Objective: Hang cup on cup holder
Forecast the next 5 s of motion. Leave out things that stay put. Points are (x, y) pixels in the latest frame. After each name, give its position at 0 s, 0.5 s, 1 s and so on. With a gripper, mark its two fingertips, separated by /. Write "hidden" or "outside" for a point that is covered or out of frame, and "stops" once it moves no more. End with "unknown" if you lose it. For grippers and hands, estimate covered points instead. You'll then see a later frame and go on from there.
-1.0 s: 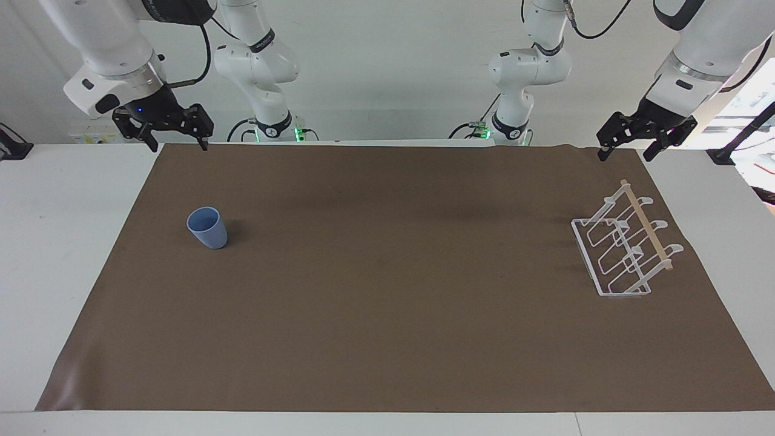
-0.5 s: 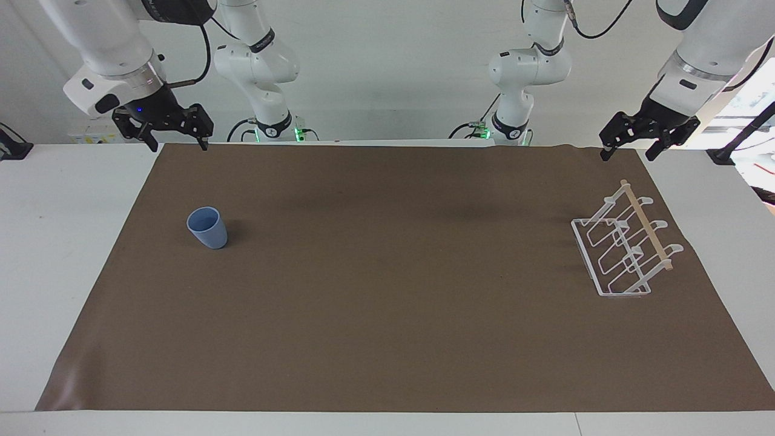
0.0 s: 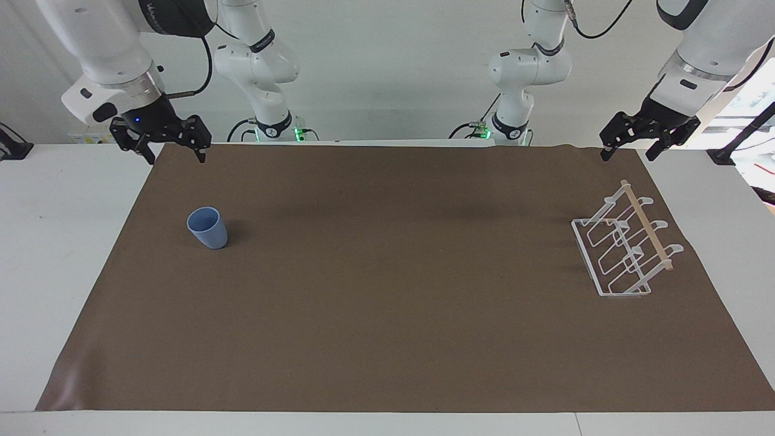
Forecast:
blue plastic cup: (208, 228) (208, 228) (208, 228) (208, 228) (216, 221) (304, 188) (391, 174) (438, 166) (452, 161) (456, 158) (468, 162)
robot's left gripper: (607, 156)/(649, 155) (607, 156)/(649, 155) (607, 156)/(649, 155) (606, 155)/(648, 154) (605, 154)/(646, 153) (589, 165)/(622, 153) (545, 181)/(553, 156) (494, 169)/(488, 140) (472, 174)/(465, 145) (457, 181)/(454, 157) (459, 180)/(455, 157)
robot's right gripper: (156, 158)/(202, 157) (147, 210)/(184, 208) (167, 224)/(202, 219) (182, 231)/(206, 228) (202, 226)/(204, 226) (296, 196)/(297, 196) (389, 178)/(390, 177) (435, 171)/(436, 170) (446, 165)/(448, 164) stops

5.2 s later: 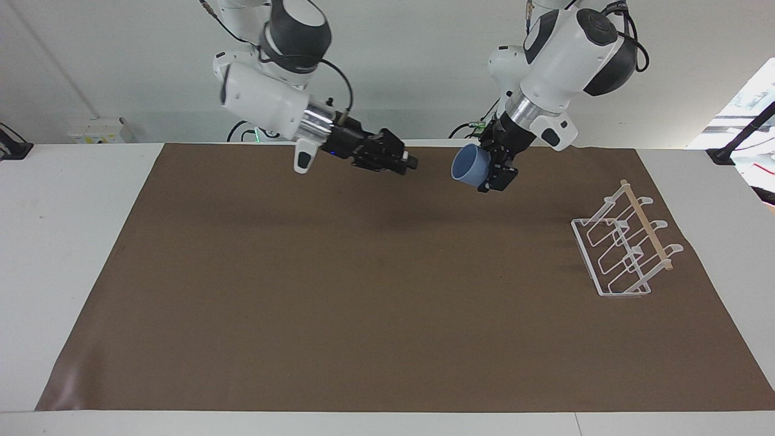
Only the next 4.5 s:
blue plastic cup: (476, 167) (527, 188) (602, 216) (654, 226) (659, 237) (642, 249) (620, 263) stops
robot's left gripper: (482, 189)/(476, 166) (553, 212)/(546, 188) (611, 232)/(610, 204) (669, 247)/(667, 216) (673, 253)/(669, 223) (662, 261)/(659, 232) (661, 272)/(656, 235) (660, 252)/(664, 214) (619, 226)/(643, 197) (590, 184)/(630, 177)
robot's right gripper: (409, 171)/(418, 165) (243, 198)/(265, 188) (178, 180)/(218, 178) (162, 139)/(205, 140) (173, 142)/(218, 142) (171, 143)/(213, 142) (167, 146)/(210, 146) (161, 154)/(205, 154) stops

